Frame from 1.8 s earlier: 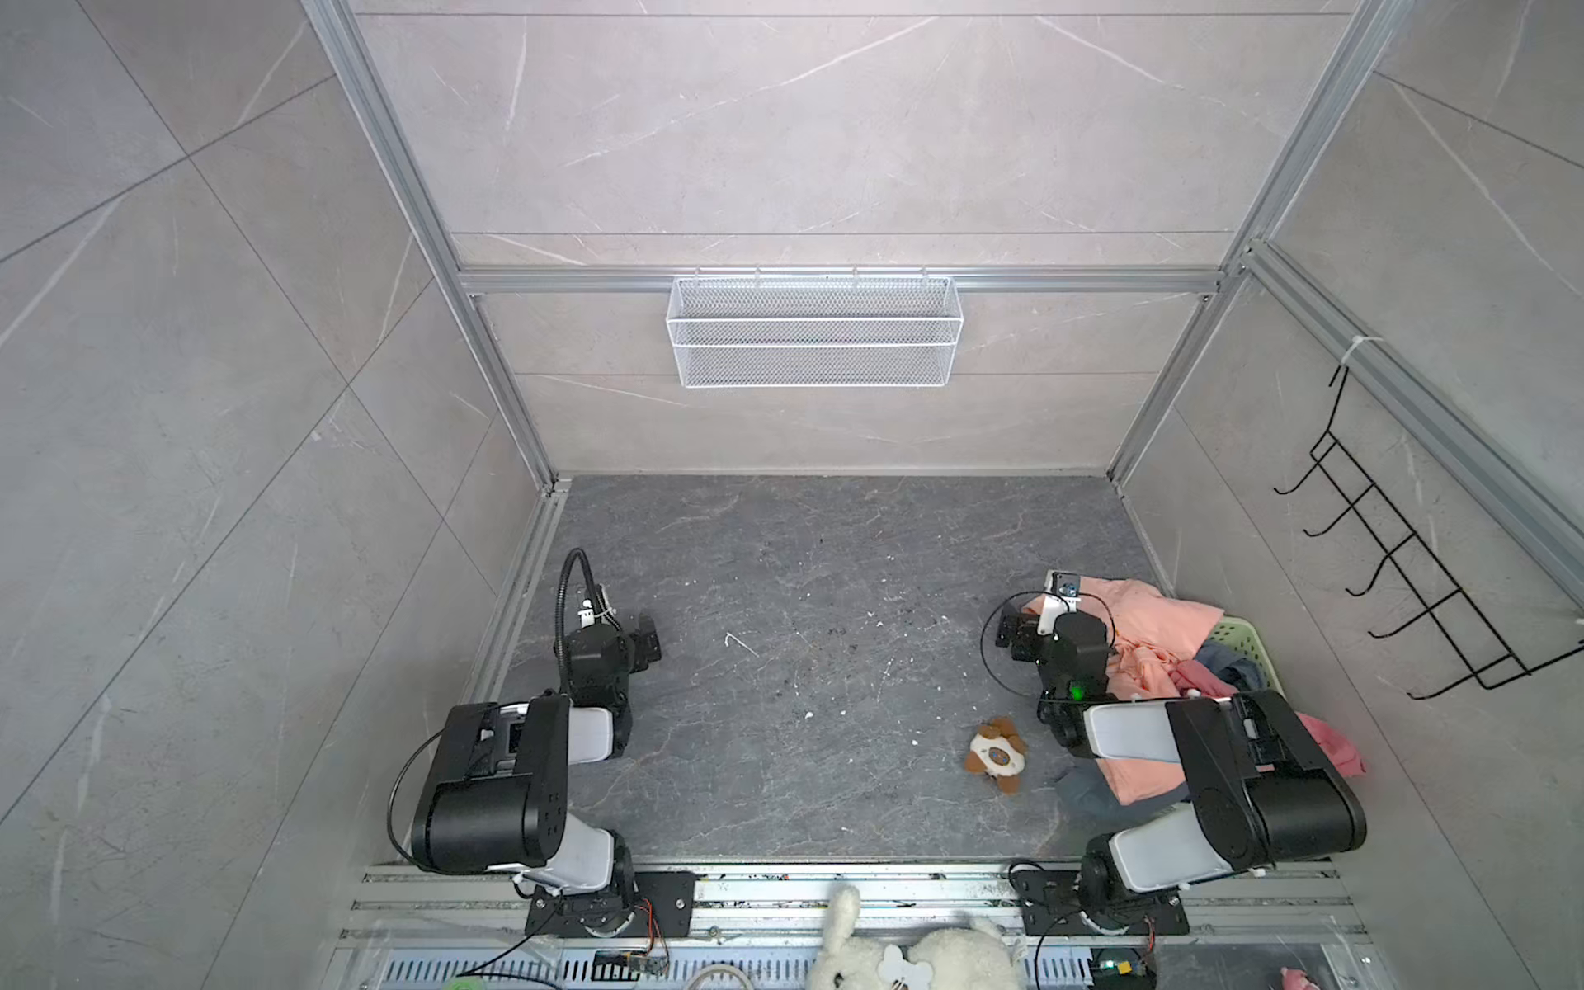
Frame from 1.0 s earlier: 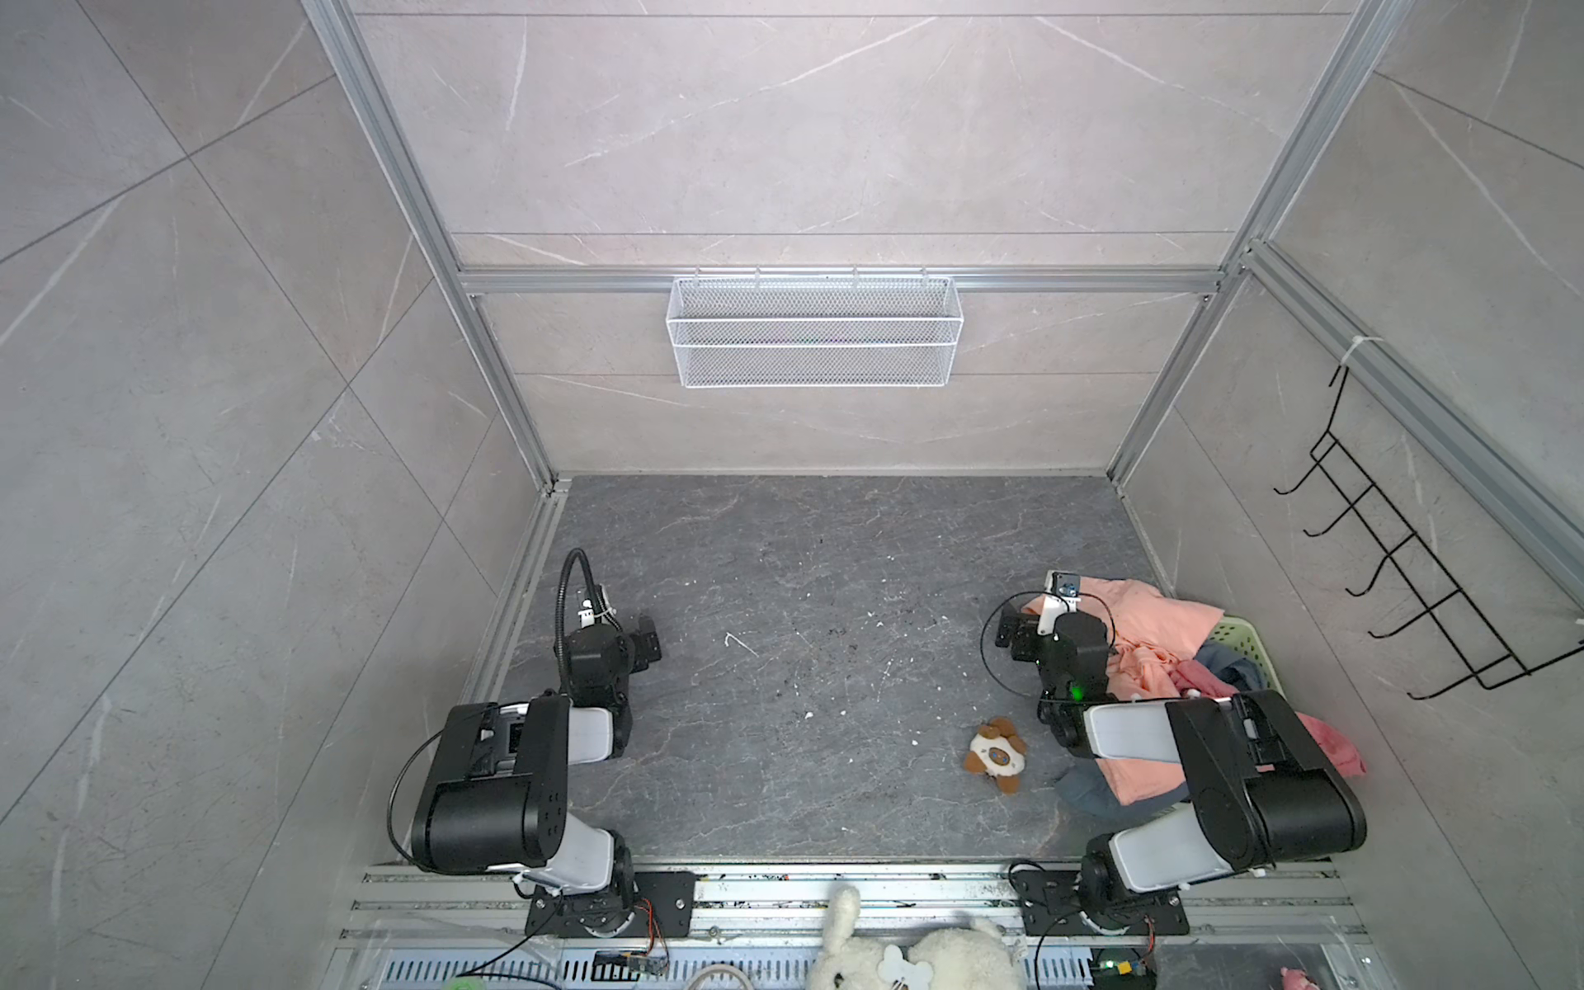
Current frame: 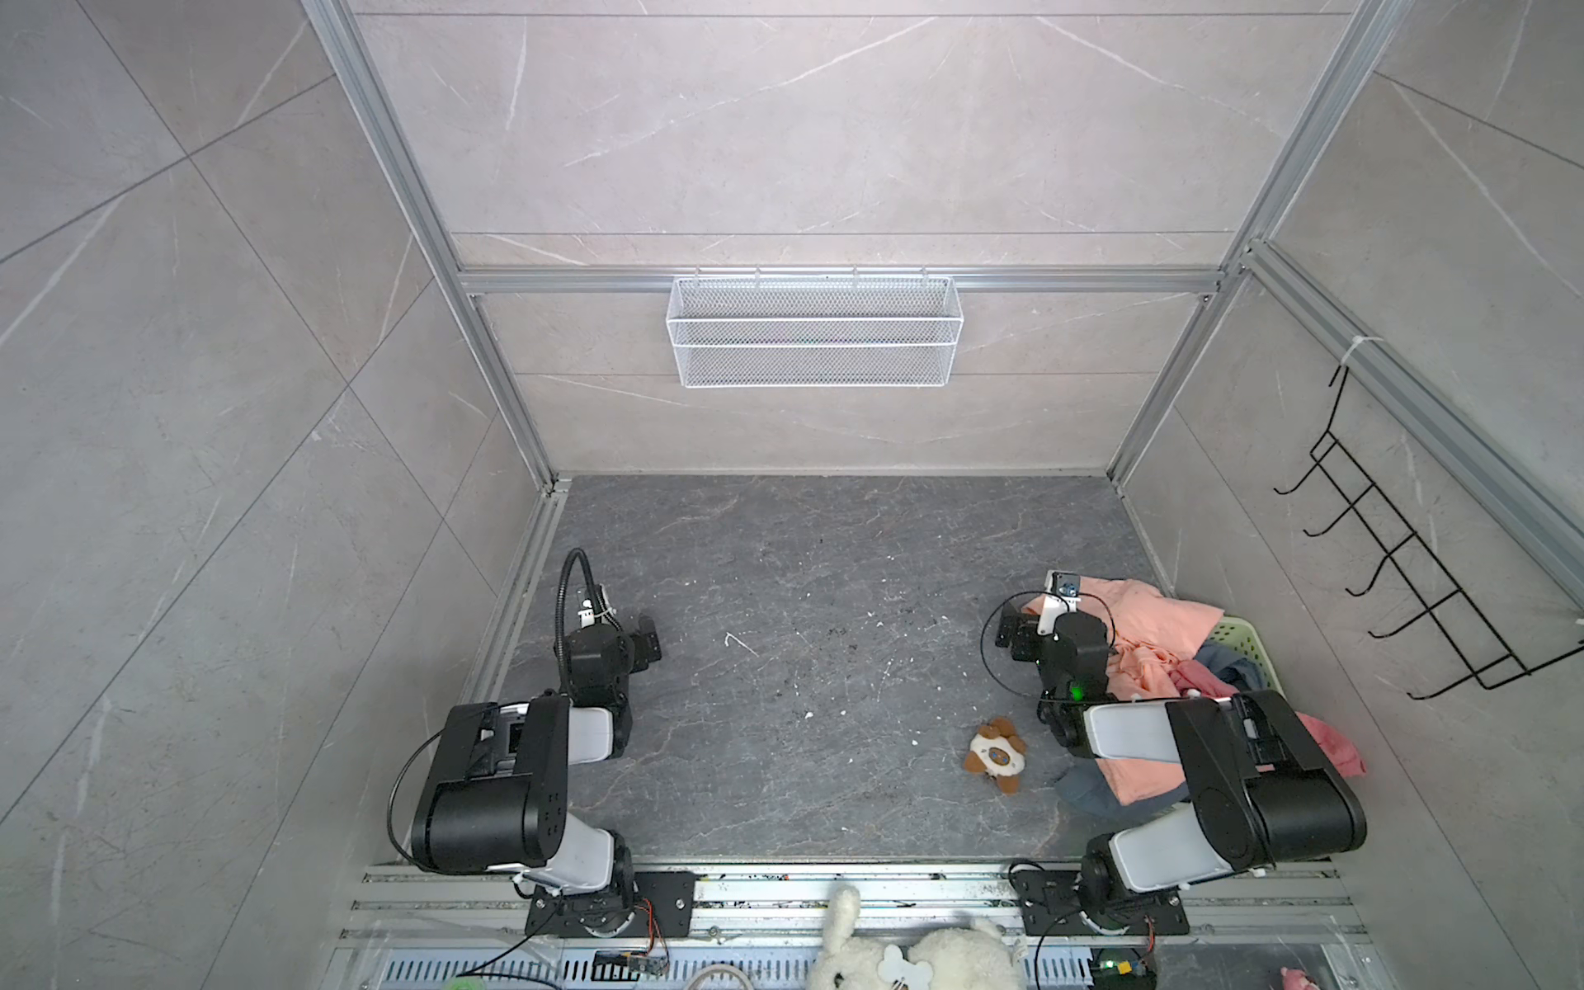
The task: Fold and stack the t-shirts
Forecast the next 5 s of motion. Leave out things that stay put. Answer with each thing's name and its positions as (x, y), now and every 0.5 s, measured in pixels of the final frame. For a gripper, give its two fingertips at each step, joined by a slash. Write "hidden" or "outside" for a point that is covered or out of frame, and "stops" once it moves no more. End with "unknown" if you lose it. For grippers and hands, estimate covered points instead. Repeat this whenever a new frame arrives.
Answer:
coral pink t-shirt: (1262, 738) (1262, 738) (1262, 738) (1262, 738) (1262, 738) (1262, 738) (1256, 738) (1248, 738) (1240, 733) (1236, 707) (1224, 647)
robot's left gripper: (578, 634)/(637, 618) (578, 634)/(637, 618) (578, 634)/(637, 618) (608, 505)/(668, 484) (783, 517)/(832, 493) (803, 480)/(853, 459) (859, 508)/(913, 506) (883, 500)/(934, 501) (905, 534)/(954, 538) (913, 530)/(960, 534) (919, 501)/(962, 500)
robot's right gripper: (1006, 603)/(1065, 608) (1006, 603)/(1065, 608) (1006, 604)/(1066, 609) (984, 494)/(1035, 505) (920, 498)/(955, 517) (1032, 508)/(1078, 553) (1234, 664)/(1277, 734) (1237, 732)/(1269, 800) (1245, 756)/(1246, 759) (1297, 685)/(1299, 689) (1246, 585)/(1247, 588)

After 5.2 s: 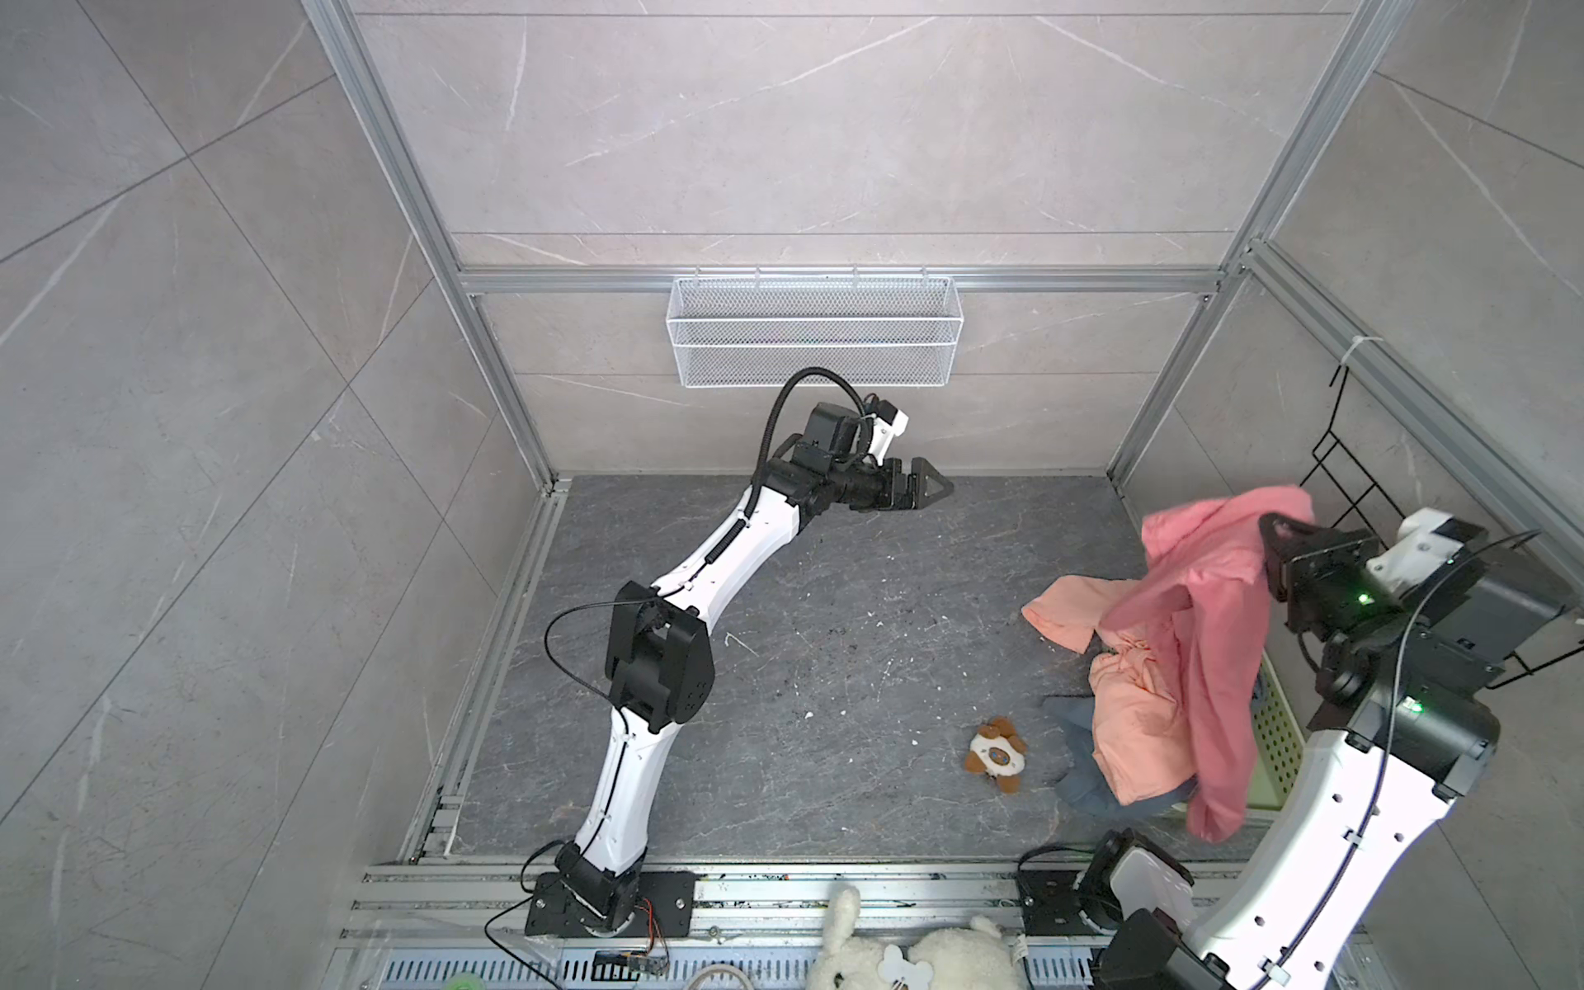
coral pink t-shirt: (1215, 624) (1096, 436) (864, 441) (870, 568) (871, 594) (871, 594) (871, 594) (853, 582) (829, 540) (819, 547) (832, 470)
robot's left gripper: (911, 488)/(953, 484) (849, 469)/(893, 458) (726, 461)/(780, 445) (725, 526)/(780, 511) (758, 616)/(800, 608) (766, 637)/(783, 632) (773, 631)/(780, 629) (751, 598)/(752, 598) (631, 488)/(632, 487) (674, 460)/(675, 459) (619, 455)/(637, 445)
robot's right gripper: (1266, 518)/(1266, 521) (1116, 322)/(1117, 324) (909, 365)/(910, 366) (992, 503)/(1018, 532) (899, 556)/(935, 573) (895, 628)/(933, 633) (888, 662)/(913, 663) (924, 596)/(924, 596) (1027, 442)/(1028, 442) (977, 421)/(978, 421) (1024, 451)/(1042, 465)

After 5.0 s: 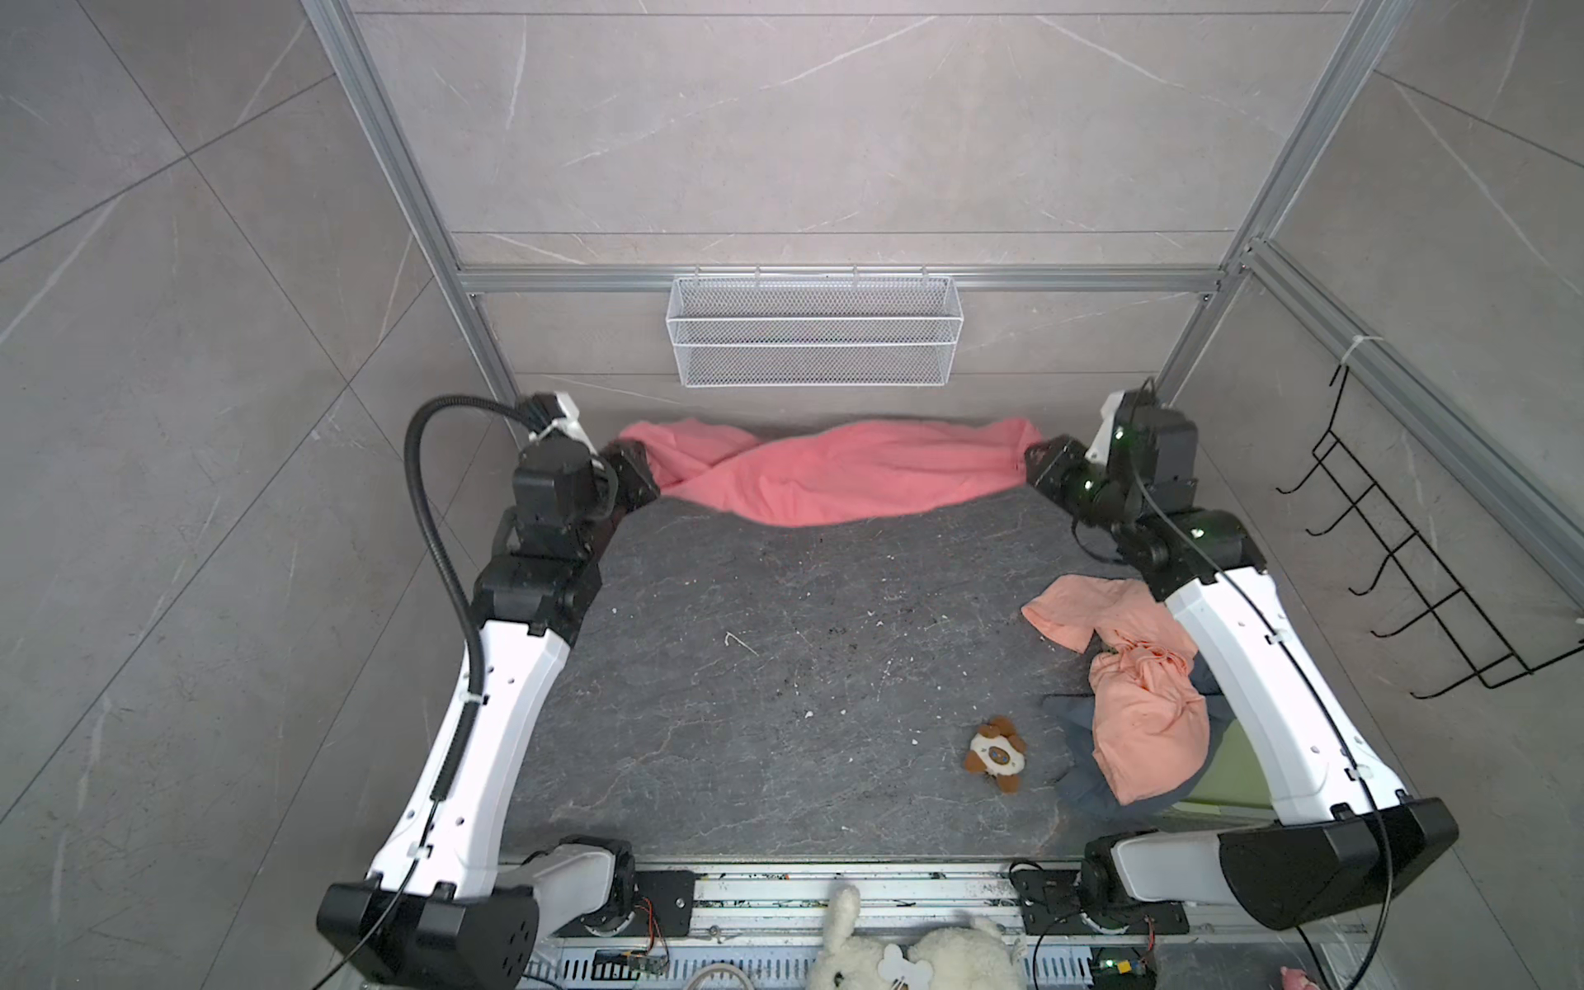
coral pink t-shirt: (832, 470) (824, 589) (824, 589) (824, 589) (824, 589) (824, 589) (828, 587) (826, 587) (814, 592) stops
robot's left gripper: (619, 455)/(637, 445) (614, 568)/(663, 535) (676, 580)/(707, 561) (700, 539)/(716, 533) (702, 552)/(714, 547) (709, 552)/(710, 552) (692, 523)/(692, 523) (658, 664)/(659, 663) (657, 697)/(657, 697) stops
robot's right gripper: (1024, 451)/(1042, 465) (994, 503)/(1029, 529) (906, 499)/(935, 521) (907, 526)/(937, 547) (916, 525)/(947, 547) (925, 525)/(956, 547) (927, 518)/(957, 540) (917, 516)/(945, 538) (847, 537)/(879, 552) (827, 554)/(860, 564) (850, 560)/(852, 560)

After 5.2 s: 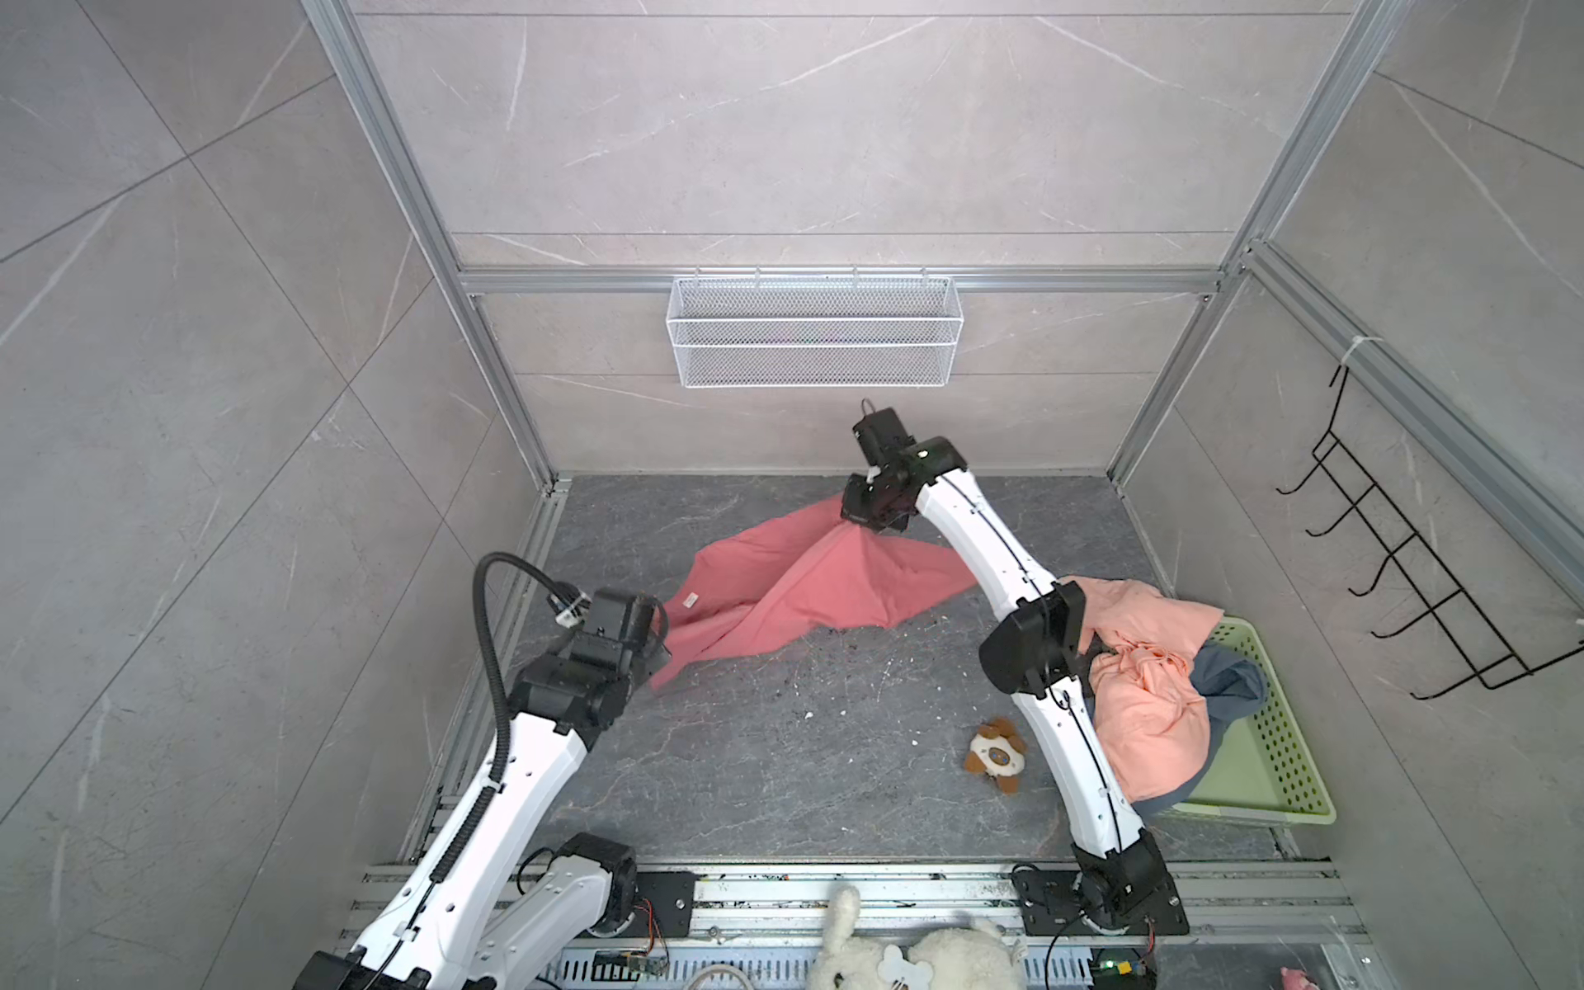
robot's left gripper: (627, 652)/(628, 652) (577, 600)/(577, 600) (580, 428)/(580, 428) (617, 617)/(617, 617) (621, 644)/(622, 644) (615, 633)/(616, 633) (609, 635)/(609, 635) stops
robot's right gripper: (857, 518)/(858, 518) (919, 498)/(921, 499) (895, 365)/(896, 366) (925, 572)/(969, 594) (907, 580)/(942, 602) (895, 561)/(919, 573) (883, 553)/(888, 556) (871, 512)/(882, 517) (878, 560)/(898, 569) (881, 577)/(884, 578) (868, 534)/(869, 534)

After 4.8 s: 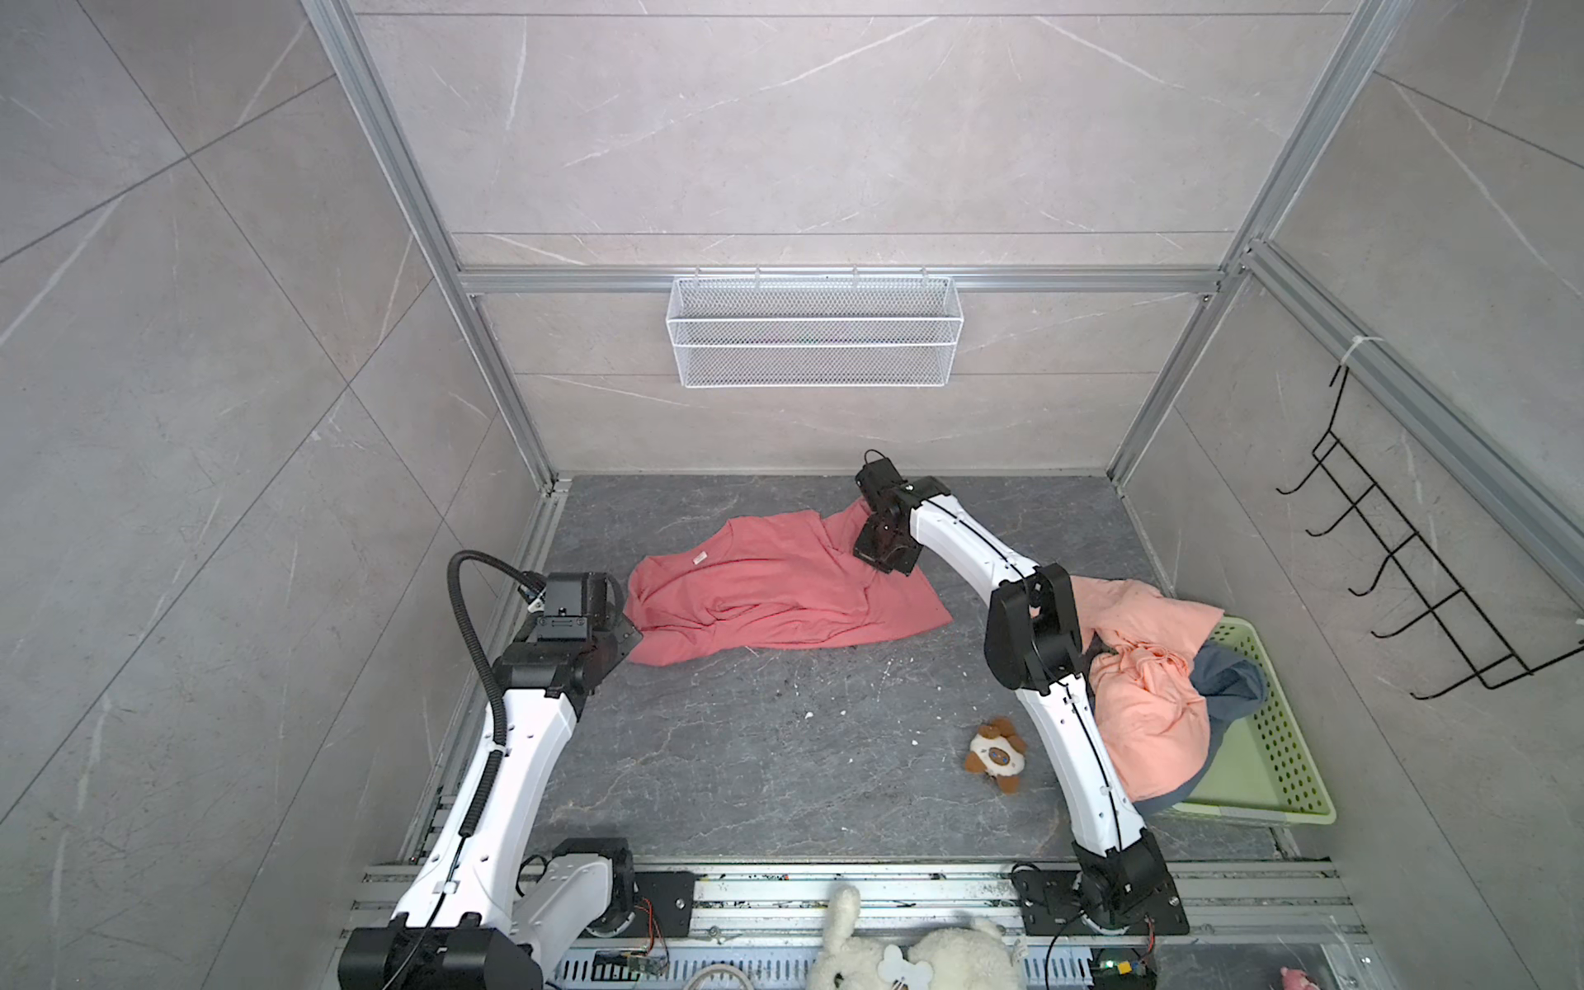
coral pink t-shirt: (787, 587) (772, 575) (796, 594) (751, 628) (728, 683) (728, 683) (733, 683) (733, 683) (733, 683) (734, 680) (752, 628)
robot's left gripper: (604, 639)/(604, 639) (596, 648)/(596, 648) (562, 620)/(563, 620) (545, 464)/(546, 464) (593, 499)/(594, 499) (609, 524)/(610, 524) (597, 541)/(598, 541) (598, 564)/(598, 564) (611, 558)/(612, 558) (616, 548)/(616, 548) (609, 592)/(609, 591)
robot's right gripper: (877, 565)/(877, 565) (863, 498)/(863, 499) (928, 486)/(929, 487) (989, 412)/(1001, 422) (859, 539)/(891, 553) (782, 665)/(824, 661) (797, 609)/(799, 608) (821, 539)/(844, 537) (805, 636)/(854, 623) (825, 667)/(835, 664) (822, 572)/(827, 572)

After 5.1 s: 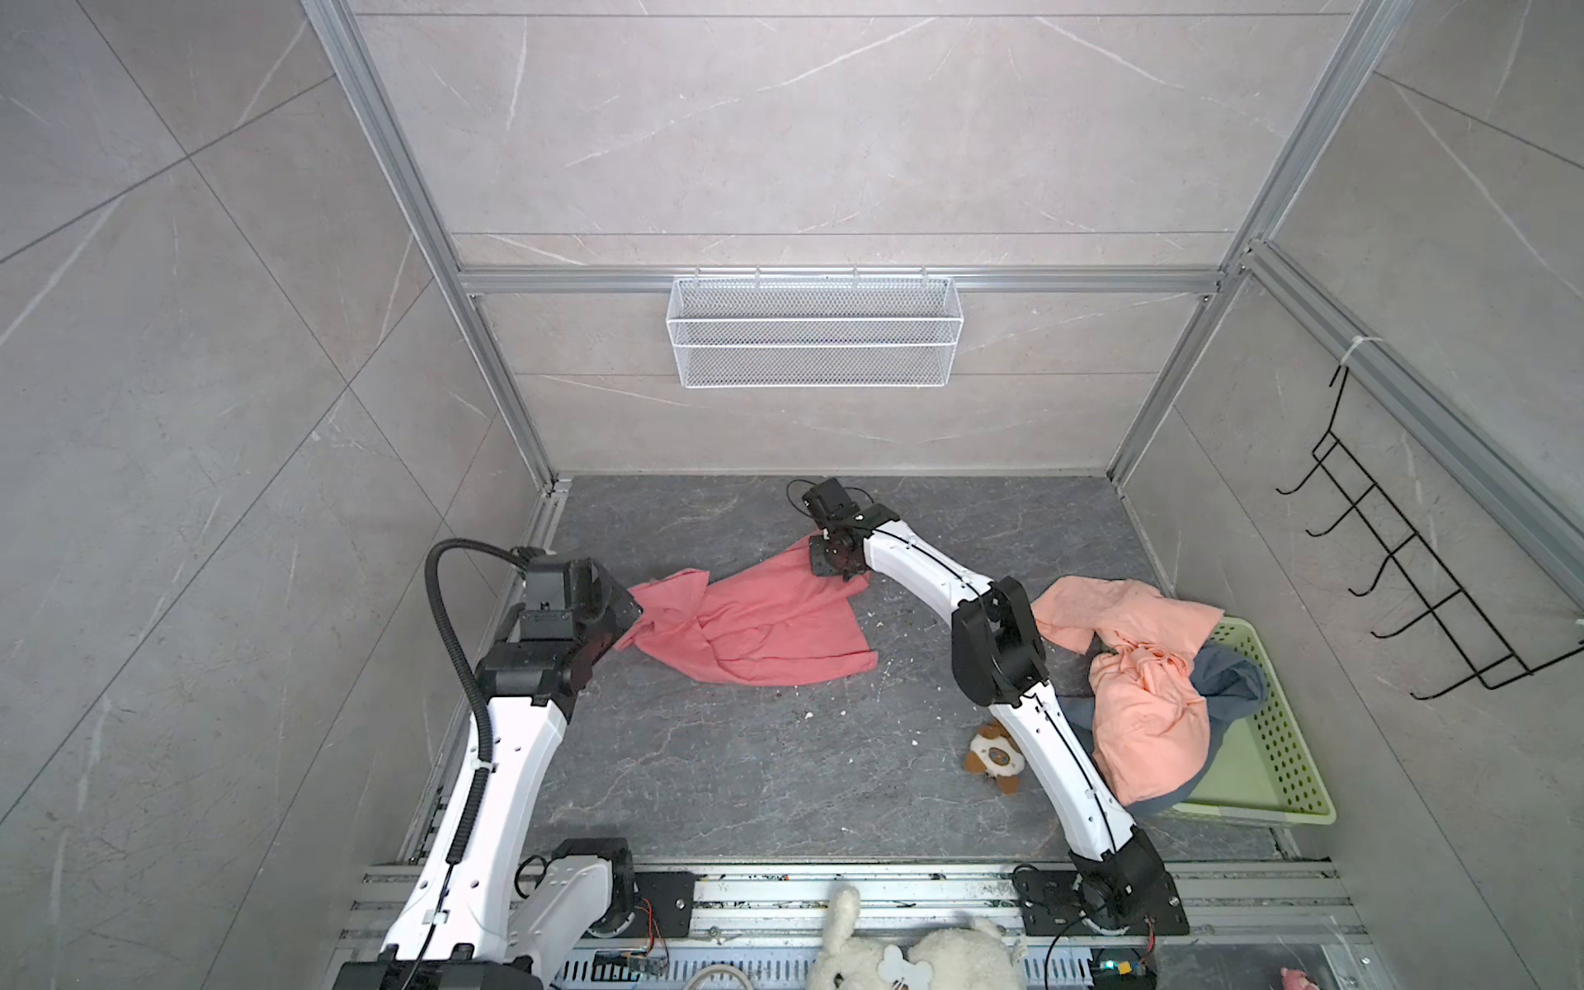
coral pink t-shirt: (755, 621) (767, 612) (775, 606) (775, 606) (783, 598) (805, 577) (827, 557) (825, 442) (824, 423) (802, 553) (802, 521)
robot's left gripper: (612, 603)/(613, 603) (630, 615)/(630, 614) (639, 591)/(639, 590) (642, 588)/(643, 588) (631, 551)/(631, 551) (604, 495)/(604, 495) (582, 475)/(583, 475) (547, 276)/(547, 276) (468, 353)/(469, 353) (520, 468)/(520, 468) (591, 390)/(592, 390)
robot's right gripper: (828, 561)/(834, 560) (845, 548)/(881, 546) (864, 636)/(900, 651) (863, 636)/(882, 649) (904, 608)/(905, 609) (1013, 499)/(1013, 499) (1027, 412)/(1028, 412) (1041, 281)/(1042, 281) (1153, 348)/(1154, 349) (1071, 446)/(1072, 446) (985, 382)/(985, 382)

